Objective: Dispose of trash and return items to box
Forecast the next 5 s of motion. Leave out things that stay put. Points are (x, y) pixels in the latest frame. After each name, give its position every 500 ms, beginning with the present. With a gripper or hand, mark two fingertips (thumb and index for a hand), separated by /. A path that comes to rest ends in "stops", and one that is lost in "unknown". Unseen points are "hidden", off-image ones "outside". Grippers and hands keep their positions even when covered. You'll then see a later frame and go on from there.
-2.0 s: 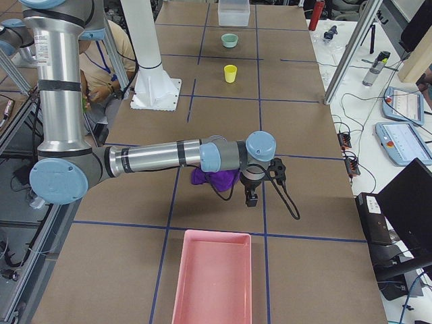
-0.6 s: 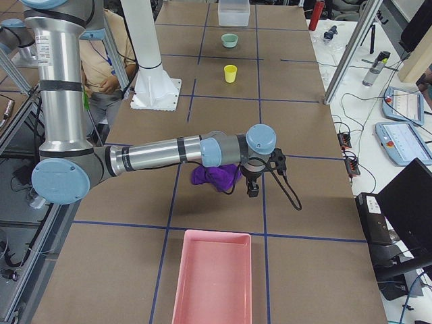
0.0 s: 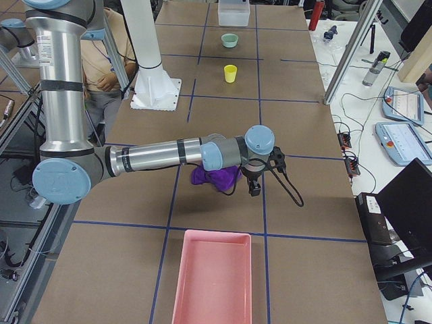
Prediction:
yellow cup: (230, 74) (230, 74) (230, 74) (230, 74) (230, 74) (230, 74) (233, 67) (242, 48) (249, 27) (250, 6) (243, 6)
hand on the right: (97, 82)/(97, 87) (96, 85)/(95, 92) (94, 89)/(94, 96) stops
robot's left gripper: outside/(243, 4) (242, 23)/(240, 26) (234, 51)/(234, 57) (231, 61)/(231, 68) (230, 64)/(230, 71) (228, 70)/(228, 75) (228, 73)/(228, 75) (238, 58)/(238, 58) (249, 25)/(249, 25) (253, 1)/(253, 2) outside

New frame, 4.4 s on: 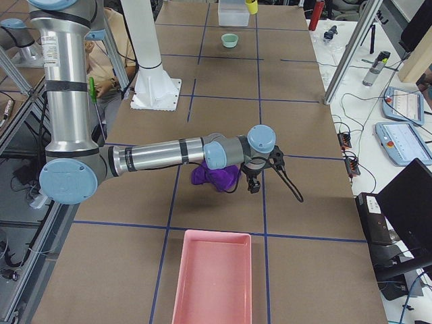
yellow cup: (252, 6) (245, 6) (238, 6) (232, 6) (231, 9) stops
purple cloth: (217, 176) (217, 176) (217, 176) (217, 176) (217, 176) (217, 176) (217, 176) (217, 176) (217, 176) (225, 182) (234, 189)
hand on the right: (97, 88)/(97, 96) (95, 88)/(95, 96) (93, 88)/(93, 95) (91, 87)/(91, 94) (90, 82)/(90, 89) outside outside outside outside outside (92, 90)/(92, 99)
robot's left gripper: (253, 5)/(253, 6) outside (234, 5)/(234, 5) (232, 10)/(232, 10) (231, 14)/(231, 14) (235, 13)/(232, 15) (245, 5)/(241, 9) (251, 5)/(248, 9) (250, 13)/(248, 16) (248, 23)/(246, 26) (247, 26)/(245, 30)
robot's right gripper: (243, 169)/(250, 189) (243, 168)/(250, 188) (243, 167)/(250, 187) (242, 166)/(249, 186) (241, 165)/(248, 185) (240, 155)/(245, 175) (228, 150)/(228, 167) (218, 157)/(215, 173) (213, 164)/(210, 177) (218, 161)/(217, 162) (235, 157)/(235, 158)

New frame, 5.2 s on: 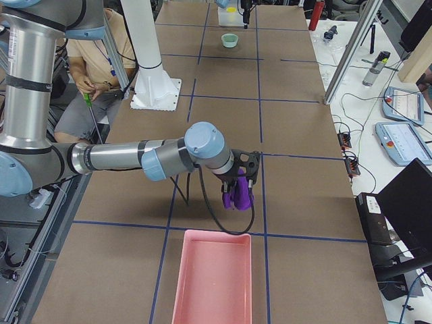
mint green bowl: (229, 40) (229, 40) (229, 40) (229, 40) (230, 40) (234, 30) (238, 20) (239, 10) (238, 3) (236, 4) (234, 8)
purple cloth: (238, 192) (225, 233) (213, 274) (207, 295) (208, 291) stops
hand on the left: (92, 86)/(91, 92) (91, 86)/(90, 92) (90, 85)/(89, 91) (88, 83)/(86, 89) (83, 80)/(80, 84) outside outside outside (88, 83)/(88, 88) (87, 84)/(87, 89) (86, 86)/(86, 91)
robot's left gripper: (247, 27)/(245, 31) (246, 25)/(245, 30) (239, 26)/(238, 31) (233, 32)/(231, 38) (230, 37)/(227, 42) (229, 41)/(228, 41) (235, 31)/(235, 31) (246, 3)/(246, 3) outside (235, 1)/(235, 1) (234, 2)/(233, 2)
robot's right gripper: (237, 183)/(236, 184) (224, 246)/(224, 247) (210, 275)/(210, 276) (209, 273)/(209, 289) (215, 253)/(217, 283) (230, 222)/(232, 249) (238, 185)/(239, 210) (238, 172)/(237, 195) stops

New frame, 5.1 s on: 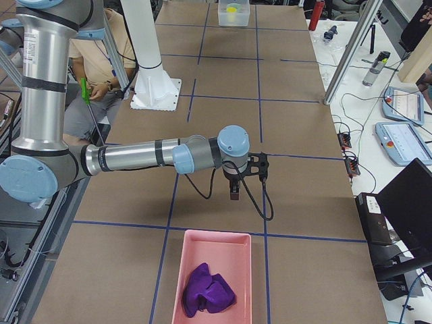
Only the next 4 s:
robot's left gripper: (234, 1)/(233, 3) outside outside outside outside outside outside/(238, 1) outside/(237, 1) outside/(236, 0)
robot's right gripper: (236, 173)/(235, 195) (236, 172)/(236, 195) (237, 177)/(238, 199) (235, 178)/(235, 200) (233, 180)/(233, 201) (232, 181)/(233, 202) (232, 180)/(233, 201) stops

